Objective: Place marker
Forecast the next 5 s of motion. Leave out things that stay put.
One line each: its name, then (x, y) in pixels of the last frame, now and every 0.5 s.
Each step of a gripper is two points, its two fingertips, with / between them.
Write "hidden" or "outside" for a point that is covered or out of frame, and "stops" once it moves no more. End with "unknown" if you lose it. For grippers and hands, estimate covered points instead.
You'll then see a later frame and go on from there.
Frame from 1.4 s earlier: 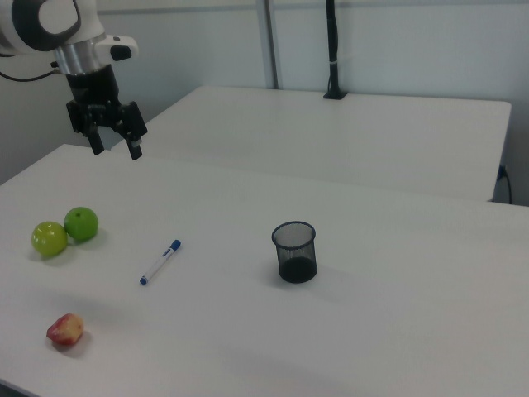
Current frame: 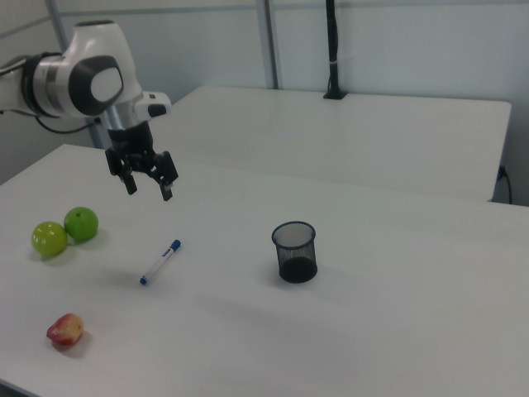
blue and white marker: (160, 262) (160, 262) (160, 262) (161, 262) (162, 262) (163, 262) (161, 245) (148, 198) (140, 171) (184, 175) (228, 172)
gripper: (168, 197)/(136, 192) (170, 228)/(139, 223) (178, 245)/(148, 240) (183, 256)/(157, 250) (177, 256)/(167, 254) (176, 257)/(170, 255) (176, 247)/(171, 246) (162, 190)/(156, 190) (151, 165)/(145, 165) (197, 171)/(192, 170) (260, 163)/(254, 161)

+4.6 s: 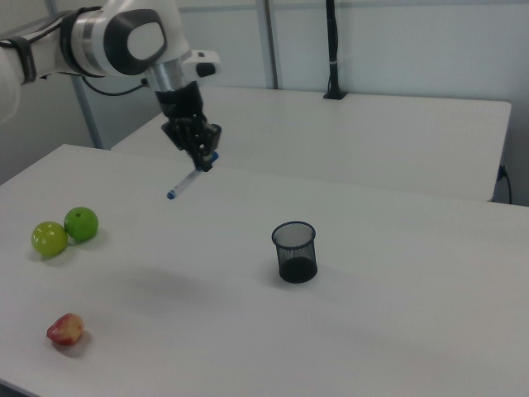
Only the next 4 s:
blue and white marker: (193, 175) (236, 171) (273, 176) (296, 197) (297, 217) (298, 236) (298, 242) stops
gripper: (211, 170)/(205, 168) (264, 162)/(258, 160) (289, 161)/(283, 159) (309, 184)/(303, 183) (312, 206)/(306, 204) (316, 208)/(301, 204) (322, 207)/(291, 199) (311, 181)/(279, 175) (256, 162)/(225, 158)

